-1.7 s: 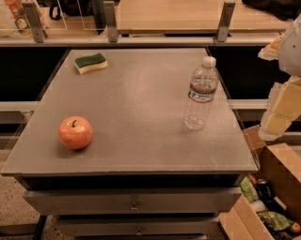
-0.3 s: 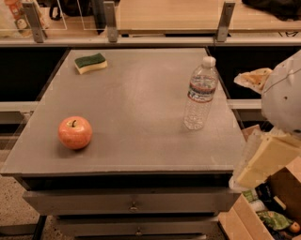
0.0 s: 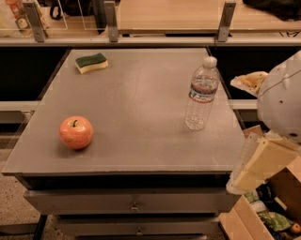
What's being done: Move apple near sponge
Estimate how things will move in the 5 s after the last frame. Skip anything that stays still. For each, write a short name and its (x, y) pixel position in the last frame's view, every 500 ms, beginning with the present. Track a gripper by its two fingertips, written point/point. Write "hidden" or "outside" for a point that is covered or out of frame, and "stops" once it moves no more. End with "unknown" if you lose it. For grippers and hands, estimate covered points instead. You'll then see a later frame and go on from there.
robot gripper: (229, 190)/(231, 83) (187, 191)/(190, 89) (146, 185)/(154, 91) (111, 178)/(125, 92) (92, 174)/(109, 97) (75, 173)/(96, 103) (69, 172)/(92, 105) (66, 170)/(90, 105) (64, 169)/(90, 105) (63, 165)/(88, 106) (63, 154)/(82, 113)

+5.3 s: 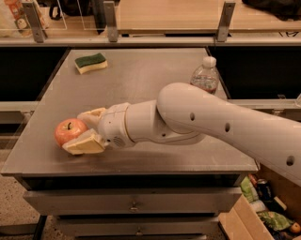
red apple: (71, 135) (70, 132) (68, 133) (65, 124) (65, 110) (64, 98) (62, 90) (55, 87) (52, 86) stops
robot gripper: (63, 146)/(77, 117) (61, 144)/(76, 114) (60, 145)/(74, 115) (57, 136)/(72, 107) (57, 121)/(71, 94) (57, 108)/(71, 82) (54, 100)/(68, 75) (48, 98)/(62, 73) (45, 97)/(59, 72) (43, 95)/(57, 71) (44, 93)/(59, 70)

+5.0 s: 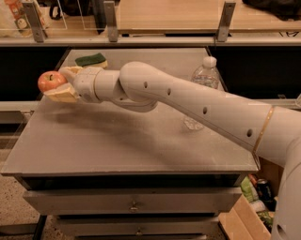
red apple: (52, 84) (54, 81) (56, 77) (61, 76) (66, 75) (70, 73) (71, 73) (72, 72) (73, 71) (75, 71) (77, 70)
robot gripper: (44, 93)/(59, 70) (46, 90)/(61, 68) (48, 87)/(63, 65) (52, 84)/(68, 63) (57, 83)/(74, 63) (60, 82)/(78, 62) (62, 81)/(79, 61) (62, 80)/(80, 61) (63, 79)/(81, 60) (65, 79)/(83, 60) (66, 78)/(85, 60)

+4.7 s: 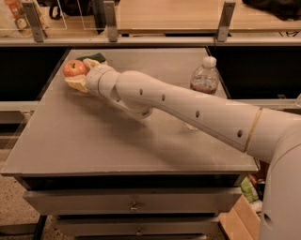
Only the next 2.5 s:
red apple: (76, 71) (77, 70) (79, 69) (79, 70) (81, 72) (82, 72)
robot gripper: (65, 79)/(84, 60) (66, 78)/(85, 59) (67, 77)/(87, 59) (64, 84)/(96, 55) (60, 91)/(104, 52) (59, 92)/(103, 51)

